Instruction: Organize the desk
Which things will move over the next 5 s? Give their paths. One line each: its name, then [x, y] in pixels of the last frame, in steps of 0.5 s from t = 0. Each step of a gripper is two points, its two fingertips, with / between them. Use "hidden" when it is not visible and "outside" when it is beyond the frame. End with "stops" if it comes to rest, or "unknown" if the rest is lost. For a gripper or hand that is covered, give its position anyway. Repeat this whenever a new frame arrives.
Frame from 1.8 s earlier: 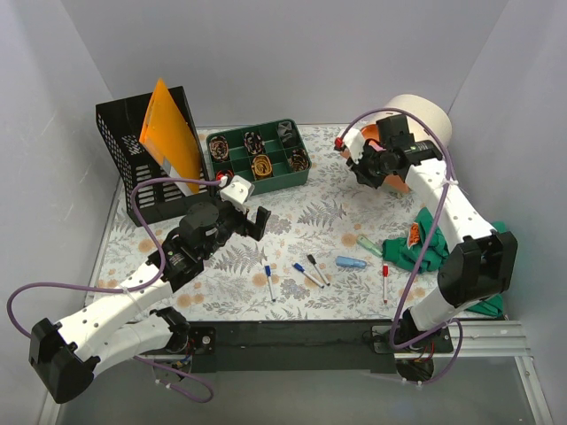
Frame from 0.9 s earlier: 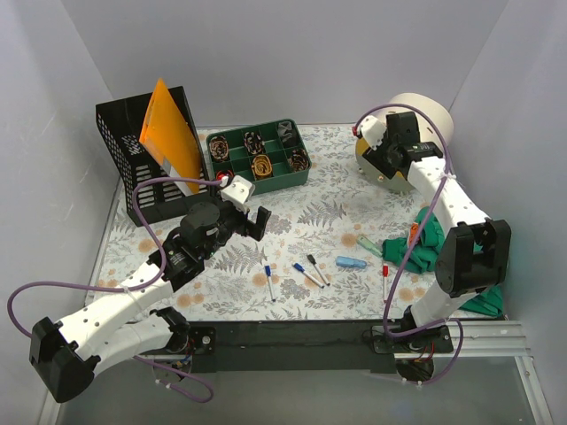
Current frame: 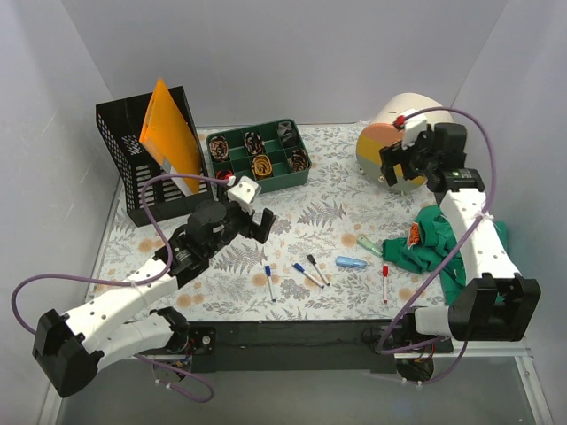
yellow drawer: [392, 162] [392, 162] [392, 162] [392, 162] [392, 162] [392, 162] [392, 162] [394, 159] [394, 160] [384, 168] [379, 174]
robot's left gripper: [247, 197]/[276, 216] [266, 200]/[292, 215] [286, 194]/[310, 206] [343, 187]/[360, 185] [367, 178]/[380, 174] [382, 155]/[390, 149] [382, 164]/[389, 159] [387, 165]/[393, 161] [389, 163]/[392, 160] [374, 177]/[378, 175] [364, 188]/[367, 187]
robot's right gripper: [382, 168]/[409, 153] [388, 176]/[412, 172] [379, 176]/[405, 179] [423, 175]/[448, 181] [425, 180]/[448, 186] stops

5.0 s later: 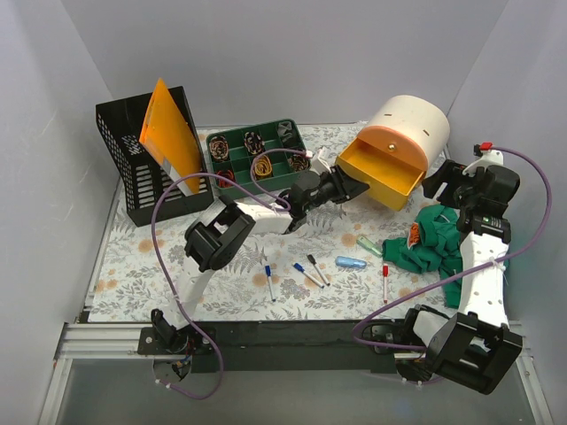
light green highlighter: [369, 245] [369, 245] [369, 245] [369, 245] [369, 245] [369, 245] [369, 246] [369, 246] hidden [383, 189] hidden
robot's left gripper: [365, 187]/[368, 186] [360, 186]/[370, 184] [331, 175]/[347, 176] [276, 170]/[300, 179] [236, 189]/[265, 203] [234, 189]/[264, 203] [234, 189]/[264, 204] [235, 190]/[265, 205] stops
robot's right gripper: [425, 180]/[447, 187] [419, 183]/[442, 187] [398, 196]/[423, 187] [380, 223]/[396, 201] [360, 246]/[366, 229] [363, 253]/[370, 237] [363, 253]/[368, 242] [358, 248]/[360, 243] [362, 178]/[366, 172] [378, 177]/[392, 162] [348, 213]/[353, 195]

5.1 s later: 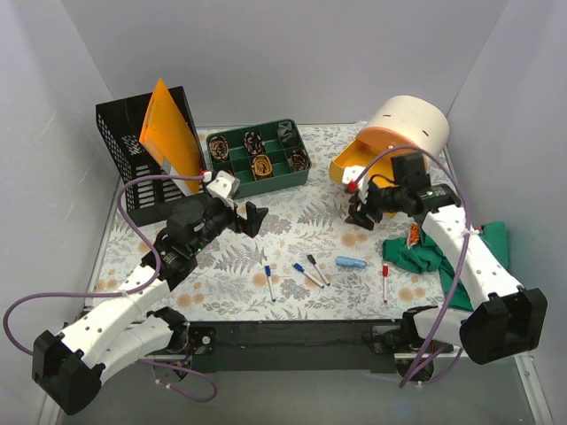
yellow drawer: [376, 178] [376, 178] [376, 178] [376, 178] [376, 178] [376, 178] [376, 178] [376, 178] [380, 174] [386, 168] [390, 164]
robot's right gripper: [345, 220]/[349, 202] [349, 275]/[348, 257] [348, 274]/[347, 257] [345, 267]/[345, 264] [344, 209]/[344, 208] [374, 172]/[378, 168] [364, 180]/[371, 170] [348, 210]/[348, 210] [375, 198]/[375, 198] [386, 183]/[392, 179] [383, 183]/[399, 168]

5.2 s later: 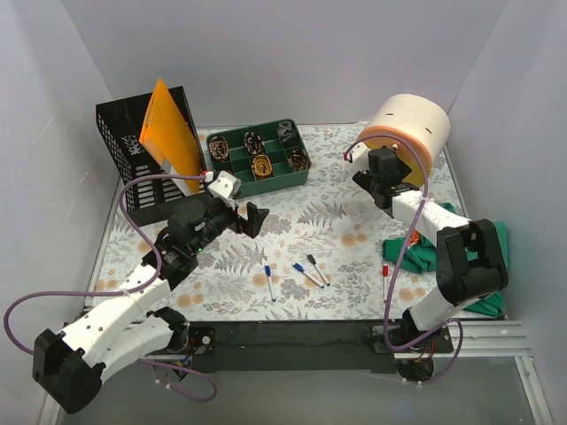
orange drawer: [395, 145] [397, 145] [397, 145] [397, 145] [397, 145] [397, 145] [398, 145] [401, 145] [408, 143] stops
yellow drawer: [392, 164] [392, 164] [392, 164] [392, 164] [392, 164] [392, 164] [393, 164] [397, 163] [403, 161] stops
grey-green drawer: hidden [384, 177] [384, 177] [384, 177] [384, 177] [384, 177] [385, 177] [389, 177] [397, 175] stops
robot's left gripper: [241, 192]/[268, 209] [241, 192]/[269, 209] [253, 204]/[278, 220] stops
robot's right gripper: [383, 183]/[402, 166] [369, 194]/[385, 175] [365, 201]/[380, 184] [382, 217]/[374, 195] [385, 202]/[374, 186] [389, 195]/[378, 182] [384, 186]/[380, 180] [387, 187]/[382, 181] [383, 197]/[383, 197] [399, 200]/[388, 186] [398, 191]/[391, 179]

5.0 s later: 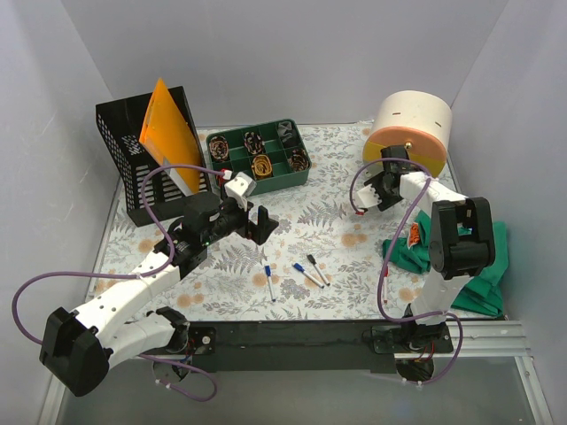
cream round drawer cabinet: [408, 138] [408, 138] [408, 137] [409, 135] [409, 135] [409, 135] [408, 135] [399, 135] [392, 138] stops
orange drawer: [408, 143] [408, 143] [408, 142] [409, 139] [409, 139] [409, 139] [407, 139] [389, 135] [373, 132] stops
yellow drawer: [403, 161] [403, 161] [404, 160] [405, 157] [405, 157] [405, 157] [403, 156] [384, 153] [369, 151] stops
grey-green drawer: [397, 175] [397, 175] [397, 174] [398, 172] [398, 172] [398, 172] [396, 171] [379, 168] [364, 166] stops
robot's left gripper: [254, 205]/[278, 222] [254, 205]/[278, 222] [254, 205]/[278, 222] [254, 205]/[278, 222] [254, 205]/[278, 222] [254, 205]/[279, 222] [255, 205]/[279, 223] [255, 206]/[279, 223] [276, 208]/[296, 223] [326, 182]/[340, 192] [345, 174]/[357, 179]
robot's right gripper: [399, 192]/[390, 178] [398, 186]/[394, 178] [399, 184]/[394, 176] [396, 176]/[396, 176] [368, 184]/[365, 176] [413, 129]/[443, 109] [419, 142]/[445, 127] [404, 149]/[416, 140] [389, 168]/[408, 155] [400, 181]/[423, 172] [398, 181]/[419, 172]

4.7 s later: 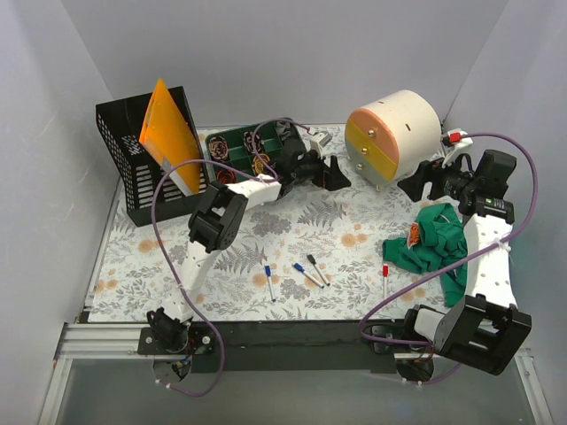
cream round drawer cabinet: [392, 138] [392, 138] [392, 138] [392, 138] [392, 138] [392, 138] [393, 138] [392, 138] [384, 150] [379, 157] [383, 157]
orange drawer: [373, 132] [373, 132] [373, 132] [373, 132] [373, 132] [373, 132] [374, 131] [372, 132] [365, 145] [359, 154] [365, 153]
yellow drawer: [369, 151] [369, 151] [369, 151] [369, 151] [369, 151] [369, 151] [369, 151] [368, 151] [360, 163] [355, 171] [360, 172]
grey-green drawer: [364, 166] [364, 166] [364, 166] [364, 166] [364, 166] [364, 166] [365, 165] [363, 166] [354, 178] [349, 186] [351, 187]
robot's left gripper: [337, 177]/[350, 184] [351, 173]/[363, 178] [353, 167]/[364, 170] [354, 159]/[365, 162] [356, 165]/[364, 167] [356, 169]/[364, 171] [357, 163]/[364, 164] [360, 163]/[364, 164] [348, 178]/[352, 180] [344, 188]/[347, 189] [340, 191]/[344, 193]
robot's right gripper: [399, 181]/[421, 173] [398, 180]/[419, 172] [398, 180]/[418, 171] [398, 180]/[418, 171] [398, 180]/[419, 171] [398, 180]/[419, 171] [398, 180]/[419, 171] [398, 180]/[419, 171] [398, 180]/[419, 171] [378, 191]/[380, 188] [374, 182]/[375, 182]

